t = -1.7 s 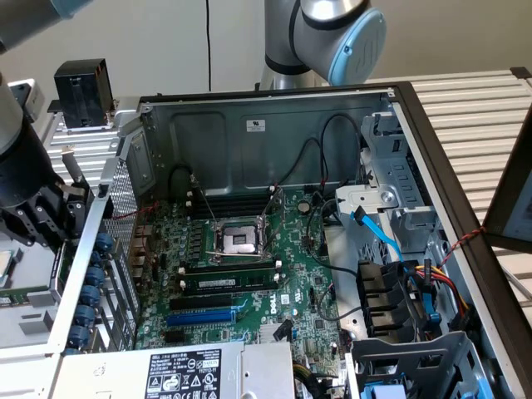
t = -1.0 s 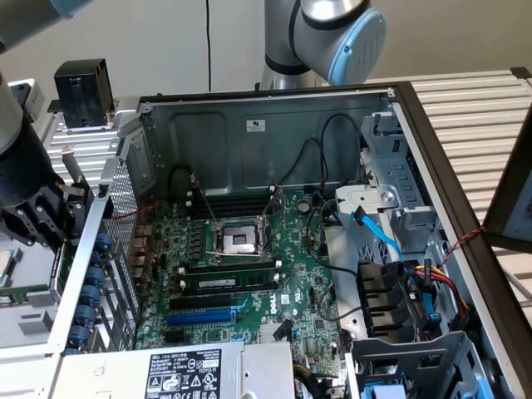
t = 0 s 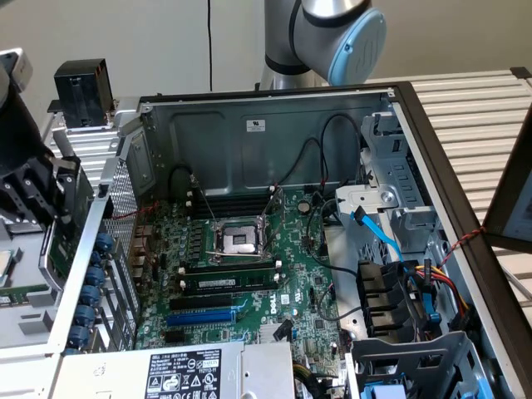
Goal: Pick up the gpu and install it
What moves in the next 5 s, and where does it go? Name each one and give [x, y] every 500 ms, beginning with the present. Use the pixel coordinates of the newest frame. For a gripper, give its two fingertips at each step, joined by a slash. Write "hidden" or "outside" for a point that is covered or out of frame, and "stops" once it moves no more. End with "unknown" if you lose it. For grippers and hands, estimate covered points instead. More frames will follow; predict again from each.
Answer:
green graphics card with black fan: [68, 220] [61, 204] [54, 188] [48, 170] [47, 154] [46, 138] [45, 122] [46, 114] [48, 108] [49, 102] [51, 97]
gripper: [55, 259]/[40, 262] [47, 243]/[31, 246] [38, 226]/[22, 229] [30, 208]/[14, 211] [30, 190]/[13, 193] [26, 172]/[9, 174] [30, 153]/[12, 156] [35, 140]/[17, 142] [38, 133]/[19, 135] [38, 129]/[19, 131] [36, 127]/[17, 127]

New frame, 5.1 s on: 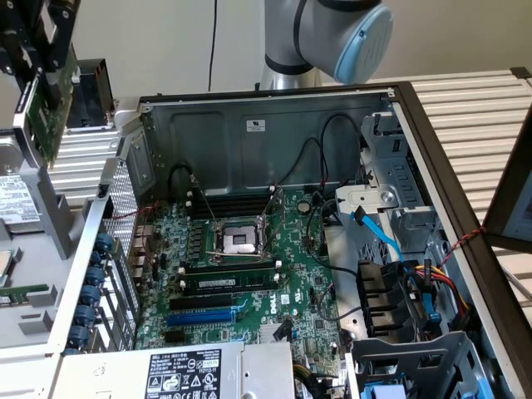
green graphics card with black fan: [51, 96] [66, 95] [82, 92] [99, 91] [118, 93] [137, 95] [155, 97] [175, 100] [195, 106] [213, 110] [222, 112]
gripper: [39, 126]/[19, 126] [58, 121]/[38, 121] [79, 116]/[59, 116] [102, 112]/[82, 113] [126, 110]/[106, 111] [151, 108]/[131, 109] [173, 108]/[153, 109] [196, 114]/[176, 115] [221, 115]/[201, 117] [244, 116]/[224, 118] [248, 117]/[228, 118]

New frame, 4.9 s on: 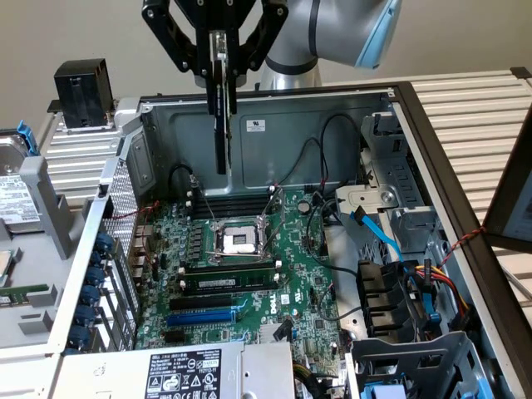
green graphics card with black fan: [222, 112] [222, 112] [222, 112] [222, 112] [221, 112] [220, 113] [218, 113] stops
gripper: [248, 117]/[228, 118] [248, 117]/[228, 118] [248, 117]/[228, 118] [248, 116]/[228, 118] [246, 117]/[225, 119] [242, 118]/[222, 121] [239, 119]/[219, 122] [236, 120]/[217, 124] [233, 121]/[214, 126] [230, 122]/[212, 127] [243, 121]/[225, 127]

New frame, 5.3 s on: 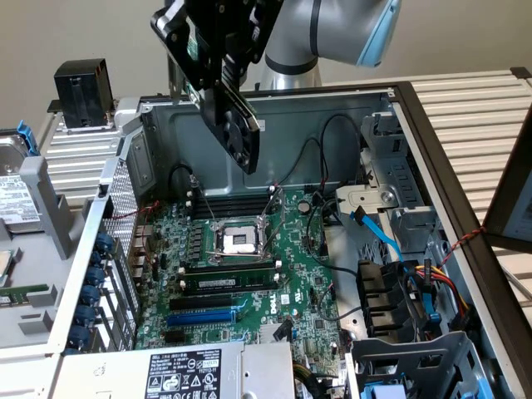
green graphics card with black fan: [217, 110] [215, 111] [213, 112] [212, 114] [212, 116] [212, 118] [213, 120] [214, 122] [216, 124] [217, 127] [220, 131]
gripper: [245, 121]/[228, 127] [243, 124]/[227, 131] [242, 127]/[227, 135] [243, 131]/[229, 139] [248, 132]/[236, 141] [247, 133]/[237, 142] [246, 134]/[237, 143] [254, 134]/[247, 144] [256, 136]/[251, 147] [259, 139]/[255, 149] [262, 142]/[260, 152]

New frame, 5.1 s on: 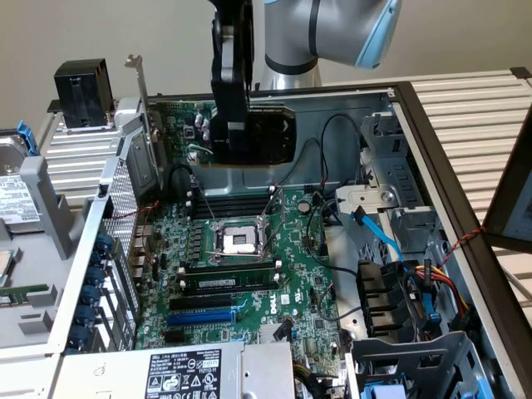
green graphics card with black fan: [220, 132] [218, 138] [214, 144] [210, 150] [209, 153] [208, 154] [207, 156] [206, 159] [206, 162] [205, 165] [205, 168]
gripper: [263, 142]/[260, 152] [262, 147]/[260, 157] [253, 153]/[251, 164] [251, 156]/[249, 167] [249, 160]/[247, 171] [249, 161]/[247, 171] [246, 163]/[245, 173] [247, 170]/[245, 180] [246, 173]/[245, 183] [245, 171]/[244, 182] [244, 176]/[242, 187]

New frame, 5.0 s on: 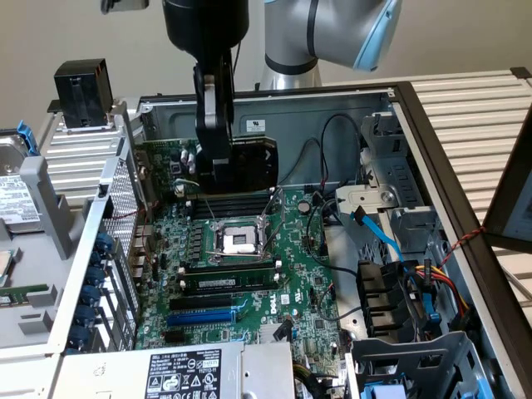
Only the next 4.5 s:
green graphics card with black fan: [205, 168] [203, 172] [202, 175] [201, 179] [199, 188] [196, 203] [195, 220] [195, 229] [195, 236] [193, 244]
gripper: [244, 176]/[242, 187] [243, 180]/[242, 190] [241, 180]/[240, 191] [241, 188]/[239, 199] [239, 197]/[237, 208] [234, 211]/[232, 223] [233, 227]/[231, 239] [234, 237]/[232, 249] [235, 243]/[233, 255] [232, 251]/[230, 264]

